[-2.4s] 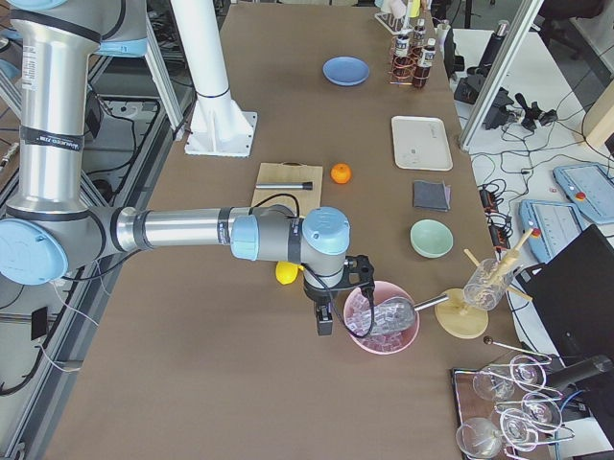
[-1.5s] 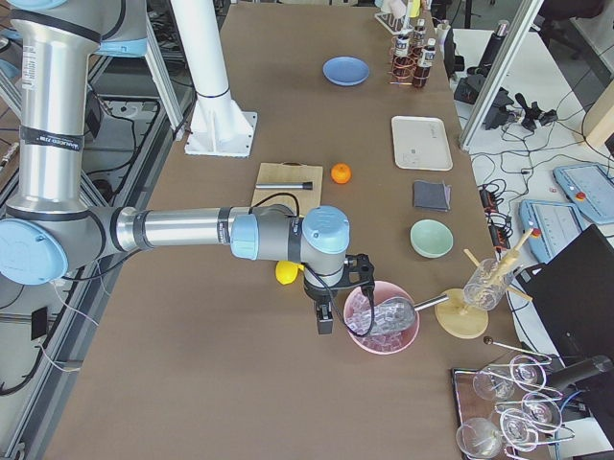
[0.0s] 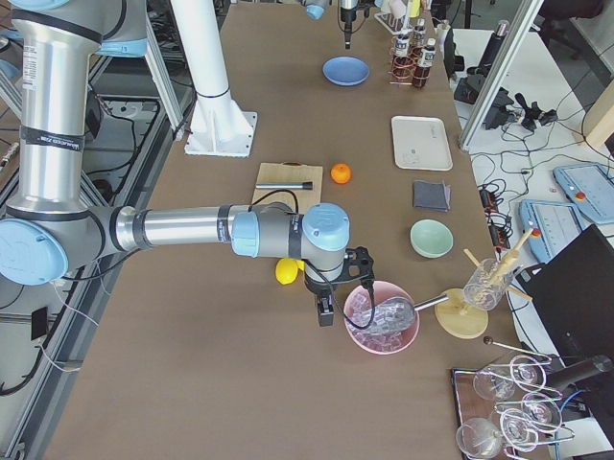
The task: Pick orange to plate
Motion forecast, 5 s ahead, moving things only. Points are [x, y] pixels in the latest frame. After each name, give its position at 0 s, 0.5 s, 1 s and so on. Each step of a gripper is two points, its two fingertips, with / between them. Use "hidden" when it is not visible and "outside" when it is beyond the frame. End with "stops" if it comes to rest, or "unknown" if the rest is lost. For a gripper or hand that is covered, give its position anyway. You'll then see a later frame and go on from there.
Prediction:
blue plate: [345, 71] [346, 71] [347, 72] [349, 74] [360, 76] [350, 92] [338, 109] [327, 126] [326, 130] stops
orange fruit: [341, 173] [341, 173] [341, 173] [341, 173] hidden hidden hidden [341, 173] [341, 173] [338, 165] [333, 151]
left gripper: [326, 326]/[325, 321] [329, 323]/[328, 318] [337, 316]/[335, 311] [344, 308]/[342, 303] [373, 247]/[372, 242] [362, 223]/[362, 216] [348, 202]/[349, 192] [333, 180]/[335, 169] [337, 180]/[339, 169] [335, 172]/[338, 161] [330, 158]/[333, 148]
right gripper: [347, 49]/[347, 45] [348, 61]/[348, 57] [349, 62]/[349, 58] [349, 63]/[349, 59] [357, 61]/[357, 58] [346, 77]/[346, 73] [334, 94]/[334, 90] [321, 111]/[321, 107] [320, 114]/[320, 110] [326, 107]/[326, 103] [334, 94]/[334, 90]

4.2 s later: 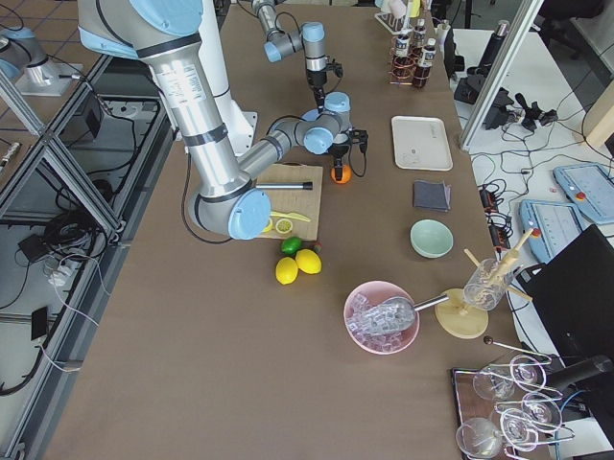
orange fruit: [341, 173] [336, 160] [331, 146] [326, 132] stops
left gripper: [339, 180]/[341, 170] [333, 166]/[336, 156] [328, 153]/[331, 143] [322, 139]/[326, 129] [321, 139]/[325, 129] [320, 139]/[324, 129] [324, 139]/[327, 129] [339, 137]/[340, 129] [345, 212]/[345, 205] [351, 289]/[349, 283] [347, 314]/[345, 308]
right gripper: [320, 115]/[320, 111] [329, 102]/[329, 98] [338, 89]/[337, 85] [346, 77]/[345, 72] [347, 75]/[346, 70] [348, 72]/[348, 68] [352, 65]/[351, 60] [359, 45]/[358, 41] outside outside outside

